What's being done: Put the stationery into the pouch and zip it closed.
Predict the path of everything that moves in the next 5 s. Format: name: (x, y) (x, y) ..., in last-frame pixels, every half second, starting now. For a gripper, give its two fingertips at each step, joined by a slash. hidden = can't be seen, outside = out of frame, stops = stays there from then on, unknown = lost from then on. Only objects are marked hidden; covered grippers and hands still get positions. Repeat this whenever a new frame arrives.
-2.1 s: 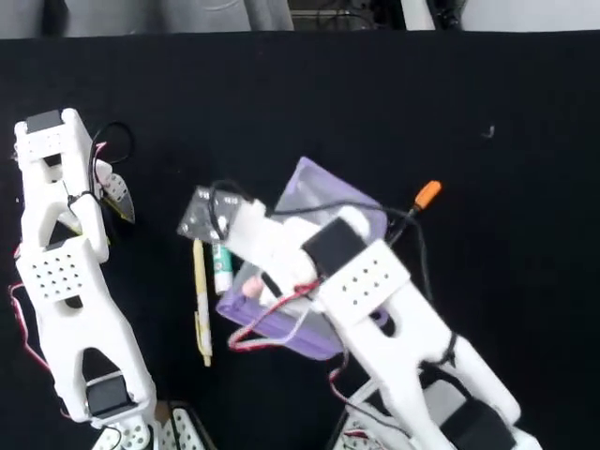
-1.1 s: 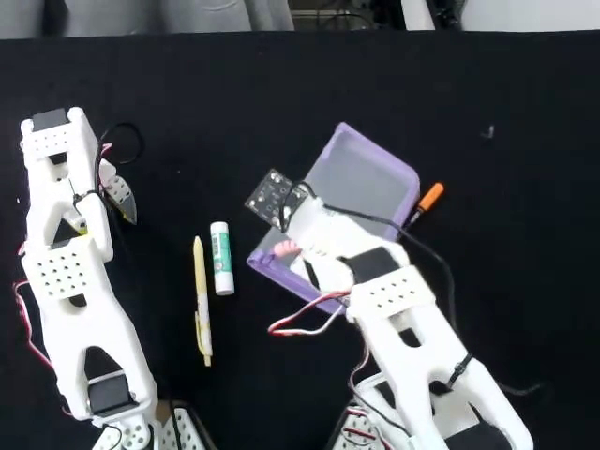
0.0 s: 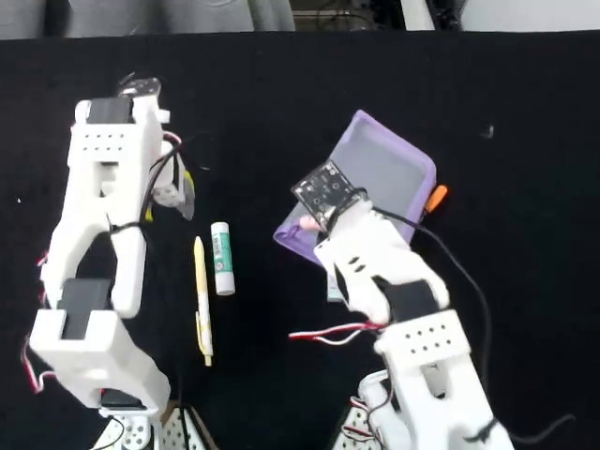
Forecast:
left gripper: (150, 222)/(190, 219) (161, 223)/(199, 228) (200, 225)/(240, 241) (223, 225)/(260, 243) (242, 225)/(277, 245) (244, 225)/(280, 246) (248, 227)/(283, 247) (261, 225)/(296, 247) (272, 224)/(301, 244) (281, 223)/(302, 238) (281, 224)/(304, 242)

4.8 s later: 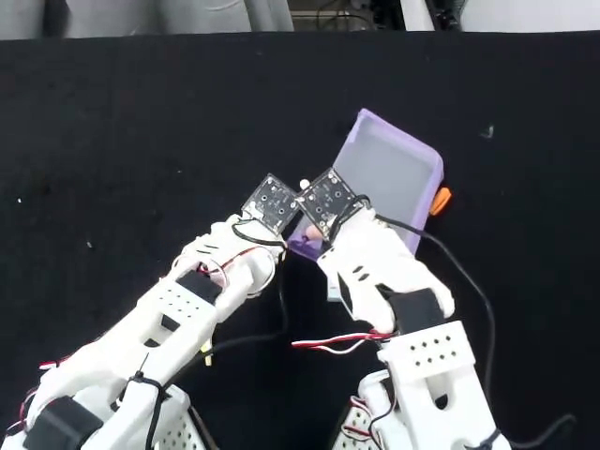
purple mesh zipper pouch: (371, 199) (374, 197) (377, 196) (378, 196) (379, 195) (378, 196) (377, 196) (377, 193) (373, 191) (359, 188) (338, 181)
left gripper: (281, 223)/(302, 238) (280, 224)/(307, 248) (277, 223)/(311, 253) (269, 216)/(309, 240) (270, 216)/(309, 240) (267, 214)/(307, 235) (267, 214)/(308, 237) (276, 210)/(309, 233) (282, 209)/(299, 221) (268, 200)/(276, 204) (246, 192)/(253, 194)
right gripper: (341, 218)/(351, 213) (344, 215)/(354, 210) (347, 213)/(356, 207) (346, 214)/(356, 208) (342, 213)/(352, 208) (338, 216)/(348, 210) (332, 217)/(342, 211) (330, 217)/(340, 211) (329, 218)/(341, 210) (321, 225)/(347, 208) (310, 231)/(348, 206)

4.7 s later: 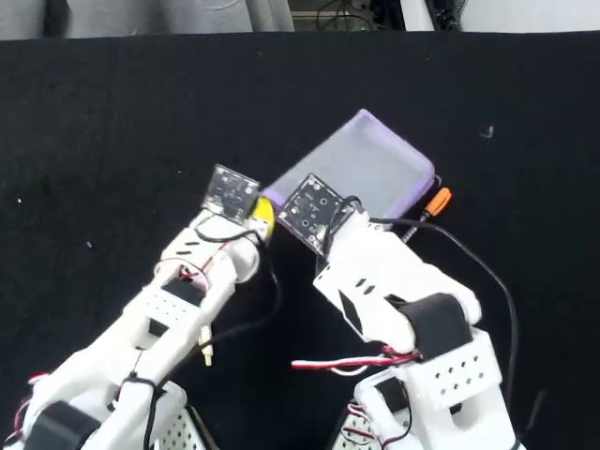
purple mesh zipper pouch: (352, 187) (328, 178) (304, 169) (280, 160) (278, 159) (257, 154) (243, 150) (236, 146) (223, 142) (216, 138) (214, 137)
left gripper: (259, 194)/(266, 197) (238, 190)/(245, 192) (217, 187)/(224, 188) (196, 183)/(202, 184) (192, 185)/(199, 186) (174, 184)/(181, 185) (163, 184)/(170, 185) (159, 184)/(167, 185) (147, 184)/(155, 185) (141, 183)/(149, 183) (140, 183)/(147, 183)
right gripper: (316, 230)/(351, 206) (305, 233)/(346, 206) (295, 235)/(342, 206) (284, 238)/(337, 205) (269, 236)/(323, 198) (249, 244)/(298, 204) (228, 251)/(274, 208) (210, 257)/(248, 213) (195, 254)/(232, 212) (201, 243)/(238, 201) (203, 237)/(239, 196)

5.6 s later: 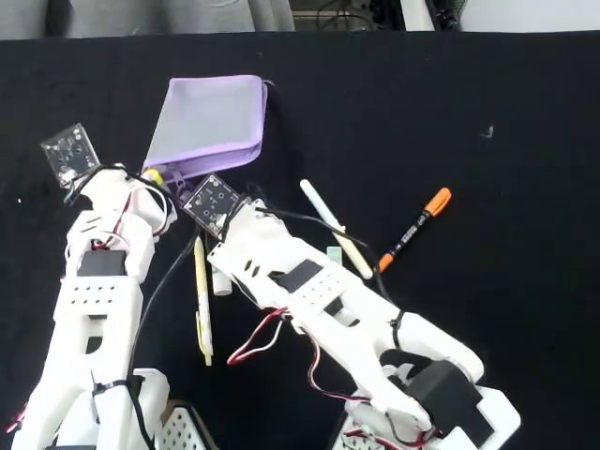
purple mesh zipper pouch: (207, 128) (212, 127) (220, 126) (228, 125) (240, 127) (245, 142) (235, 164) (233, 167) (231, 163) (229, 157) (228, 154)
left gripper: (142, 170)/(150, 169) (154, 164)/(161, 164) (164, 152)/(172, 152) (175, 140)/(183, 140) (193, 133)/(202, 133) (206, 133)/(215, 132) (188, 140)/(197, 137) (191, 169)/(202, 170) (203, 196)/(219, 202) (179, 192)/(206, 195) (171, 188)/(203, 191)
right gripper: (208, 232)/(249, 184) (213, 228)/(253, 180) (219, 223)/(256, 177) (224, 219)/(259, 174) (229, 212)/(263, 174) (234, 209)/(271, 178) (237, 213)/(273, 188) (235, 210)/(259, 196) (235, 207)/(249, 197) stops

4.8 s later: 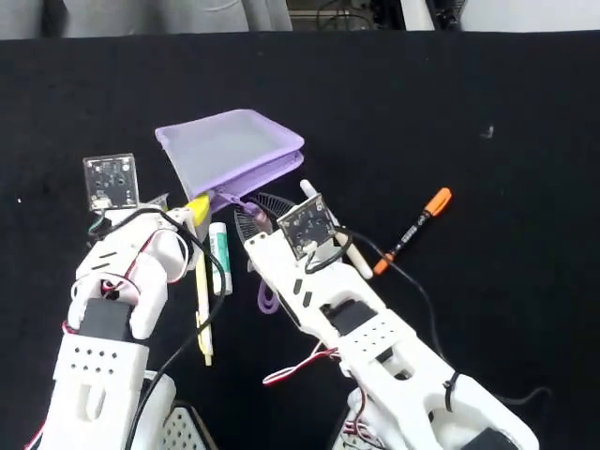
purple mesh zipper pouch: (229, 156) (226, 153) (224, 153) (221, 152) (218, 152) (212, 154) (203, 156) (206, 156) (231, 156) (256, 157) (260, 147)
left gripper: (169, 193)/(209, 194) (173, 181)/(194, 188) (164, 181)/(177, 187) (161, 182)/(174, 187) (157, 183)/(170, 189) (150, 186)/(162, 192) (136, 188)/(148, 194) (139, 189)/(153, 194) (162, 190)/(187, 195) (186, 191)/(220, 196) (190, 178)/(206, 182)
right gripper: (235, 206)/(247, 196) (233, 201)/(245, 192) (229, 210)/(258, 186) (227, 211)/(244, 196) (242, 204)/(253, 192) (269, 189)/(279, 177) (296, 174)/(306, 163) (293, 174)/(303, 163) (298, 174)/(310, 162) (303, 173)/(317, 160) (302, 176)/(316, 163)

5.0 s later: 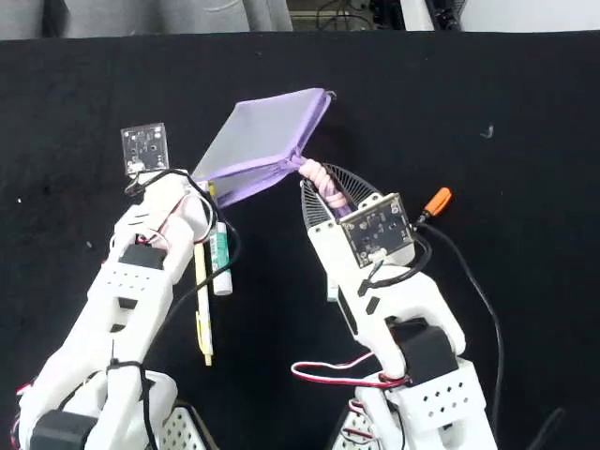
purple mesh zipper pouch: (260, 147) (247, 161) (185, 147) (150, 150) (145, 157) (147, 158) (154, 158) (188, 158) (237, 161) (276, 162) (277, 161)
orange and black marker: (412, 231) (412, 231) (412, 231) (412, 231) (412, 231) (412, 231) (410, 226) (421, 189) (439, 121) (412, 77) (379, 85)
left gripper: (190, 178)/(206, 182) (187, 175)/(201, 182) (127, 161)/(136, 162) (95, 163)/(103, 162) (91, 168)/(99, 167) (93, 169)/(101, 168) (100, 169)/(108, 168) (132, 161)/(140, 160) (177, 160)/(186, 160) (212, 161)/(221, 162) (213, 160)/(221, 161)
right gripper: (302, 176)/(316, 163) (310, 170)/(374, 140) (326, 174)/(399, 136) (373, 174)/(443, 149) (408, 182)/(462, 184) (415, 192)/(453, 205) (419, 195)/(439, 205) (434, 162)/(446, 170) (450, 95)/(462, 104) (416, 53)/(430, 61) (377, 67)/(391, 72)

